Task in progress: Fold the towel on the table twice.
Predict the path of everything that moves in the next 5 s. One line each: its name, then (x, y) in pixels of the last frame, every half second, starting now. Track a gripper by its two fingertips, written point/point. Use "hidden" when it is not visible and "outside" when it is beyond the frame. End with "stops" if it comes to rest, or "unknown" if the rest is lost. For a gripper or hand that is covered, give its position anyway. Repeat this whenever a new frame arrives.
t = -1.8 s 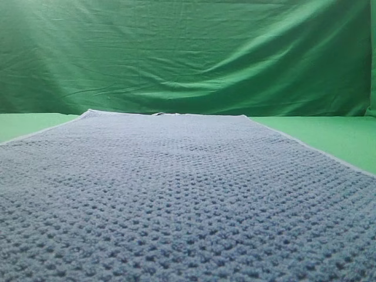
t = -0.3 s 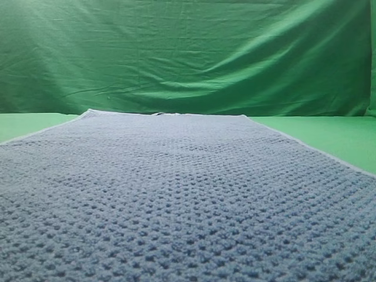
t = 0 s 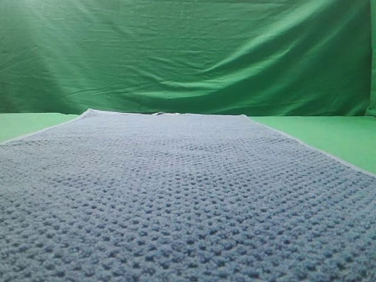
left black gripper: outside outside outside outside outside outside (4, 70)/(14, 68) (11, 109)/(20, 107) (8, 119)/(30, 117) (0, 128)/(49, 125) (2, 137)/(46, 135)
right black gripper: outside outside outside outside outside outside (316, 84)/(325, 86) (297, 107)/(307, 109) (274, 112)/(304, 114) (255, 118)/(307, 123) (259, 134)/(301, 137)

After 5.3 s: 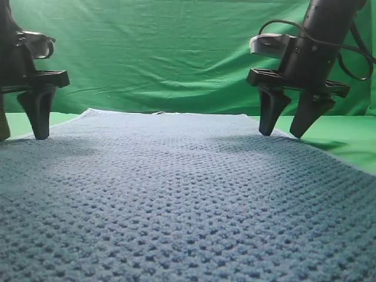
blue knitted towel: (183, 203) (181, 194) (170, 149) (164, 73) (182, 63) (178, 63) (191, 63) (186, 63) (187, 68) (187, 71) (190, 89)
left black gripper: (4, 139)/(41, 139) (30, 123)/(39, 124) (38, 59)/(46, 60) outside outside outside outside outside outside outside outside
right black gripper: (264, 135)/(295, 137) (272, 122)/(280, 123) (260, 62)/(267, 63) outside outside outside outside outside outside outside outside

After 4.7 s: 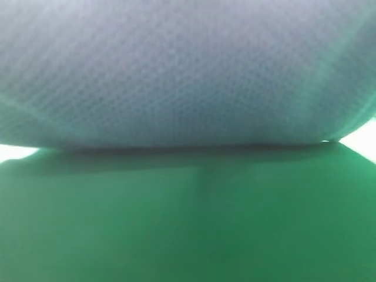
blue knitted towel: (186, 72) (193, 99) (194, 117) (194, 118) (189, 120) (178, 137) (177, 140) stops
left black gripper: outside outside (25, 71)/(35, 68) (39, 74)/(48, 71) (51, 84)/(59, 81) (27, 95)/(77, 86) outside outside outside outside outside
right black gripper: outside outside (332, 39)/(341, 42) (323, 45)/(332, 47) (310, 64)/(317, 66) (290, 70)/(336, 68) outside outside outside outside outside

